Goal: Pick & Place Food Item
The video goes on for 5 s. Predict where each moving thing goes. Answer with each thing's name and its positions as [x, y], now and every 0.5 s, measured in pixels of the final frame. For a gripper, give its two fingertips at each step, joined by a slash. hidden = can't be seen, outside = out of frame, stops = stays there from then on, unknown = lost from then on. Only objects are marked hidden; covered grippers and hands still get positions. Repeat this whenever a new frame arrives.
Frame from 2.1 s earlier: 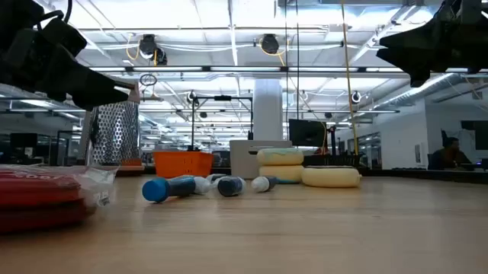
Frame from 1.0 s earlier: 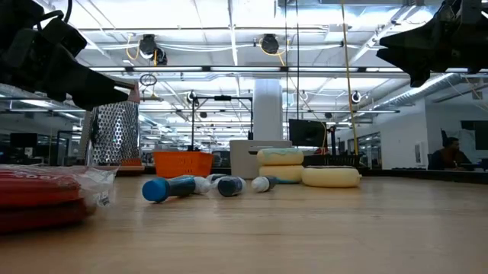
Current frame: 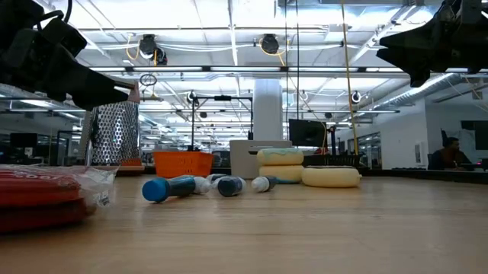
chocolate-iced toy donut: [331, 177] [331, 177] [331, 177] [331, 177] [331, 177] [331, 177] [331, 177] [328, 164] [321, 132] [320, 114] [323, 145]
robot's right gripper: [378, 54]/[375, 62] [379, 47]/[375, 57] [378, 44]/[375, 57] [371, 65]/[369, 75] [344, 74]/[348, 86] [319, 142]/[325, 143] [329, 186]/[332, 179] [328, 188]/[329, 189] [314, 126]/[314, 126] [324, 123]/[325, 122] [324, 152]/[325, 151]

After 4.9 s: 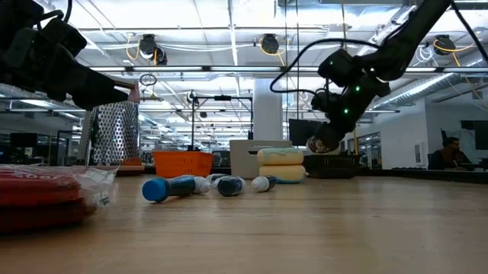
chocolate-iced toy donut: [323, 143] [324, 155] [324, 160] [323, 155] [322, 154] [322, 158] stops
robot's right gripper: [324, 150]/[325, 149] [326, 158]/[327, 157] [325, 162]/[327, 160] [322, 157]/[328, 149] [321, 160]/[327, 153] [321, 156]/[326, 148] [320, 156]/[325, 149] [315, 139]/[321, 132] [288, 104]/[293, 111] [299, 141]/[309, 152] [289, 151]/[301, 163]

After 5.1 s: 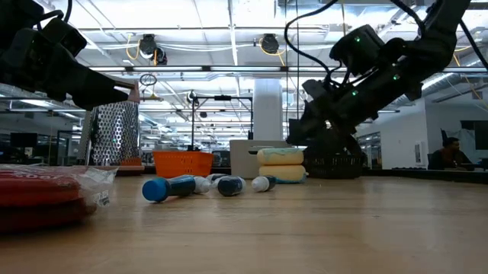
pale green-iced toy donut: [281, 157] [279, 157] [281, 144] [289, 114] [303, 113] [317, 126] [323, 142] [323, 153] [323, 157] [323, 158] hidden
robot's right gripper: [286, 152]/[298, 164] [284, 156]/[292, 163] [284, 152]/[285, 153] [289, 106]/[289, 107] [316, 116]/[316, 116] [326, 126]/[326, 126] [328, 145]/[328, 144] [328, 154]/[328, 154] [330, 155]/[332, 151] [310, 135]/[314, 130] [295, 150]/[293, 140]

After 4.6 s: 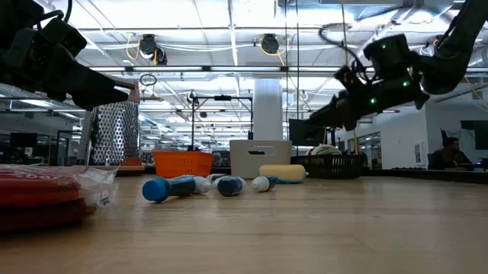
blue-iced toy donut: [283, 174] [283, 174] [283, 174] [284, 153] [296, 124] [320, 122] [329, 140] [328, 149] [328, 154] stops
robot's right gripper: [303, 130]/[305, 126] [290, 155]/[287, 145] [283, 188]/[280, 174] [281, 169]/[280, 163] [290, 118]/[290, 118] [323, 118]/[323, 118] [323, 140]/[323, 140] [323, 147]/[324, 149] [322, 152]/[325, 155] [324, 147]/[327, 147] [327, 147]/[330, 142]

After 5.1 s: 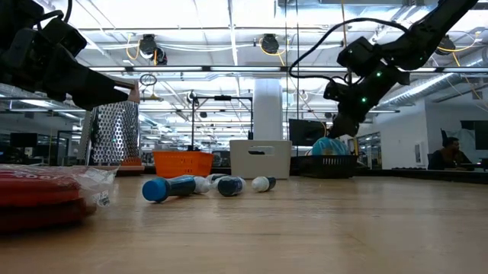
robot's left gripper: [128, 97]/[115, 85] [128, 97]/[115, 84] [128, 97]/[115, 85] [128, 97]/[115, 85] [128, 97]/[115, 84] [134, 62]/[123, 40] [133, 76]/[127, 43] [15, 136]/[4, 111] outside outside [73, 111]/[73, 111]
robot's right gripper: [327, 144]/[329, 138] [329, 147]/[332, 142] [323, 123]/[328, 119] [304, 94]/[302, 100] [313, 73]/[306, 79] [310, 64]/[303, 67] [310, 66]/[303, 70] [310, 66]/[303, 70] [311, 69]/[303, 73] stops

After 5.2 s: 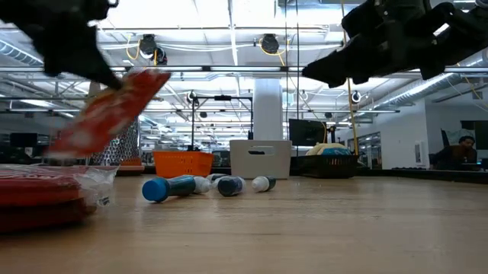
red popcorn packet: [108, 115] [191, 78] [199, 81] [198, 82] [203, 85] [225, 82] [246, 101] [268, 121] [270, 140] [267, 141] [266, 143]
robot's left gripper: [125, 84]/[125, 84] [196, 57]/[196, 57] [201, 61]/[201, 61] [202, 61]/[202, 61] [205, 60]/[206, 60] [166, 29]/[172, 19] [157, 51]/[164, 43] stops
robot's right gripper: [303, 80]/[298, 83] [258, 79]/[261, 87] [234, 38]/[240, 55] [215, 57]/[220, 69] [222, 66]/[222, 66] [243, 60]/[243, 60] [268, 90]/[268, 90] [277, 107]/[277, 107] [271, 122]/[270, 121] [264, 124]/[262, 118] [261, 94]/[260, 80]

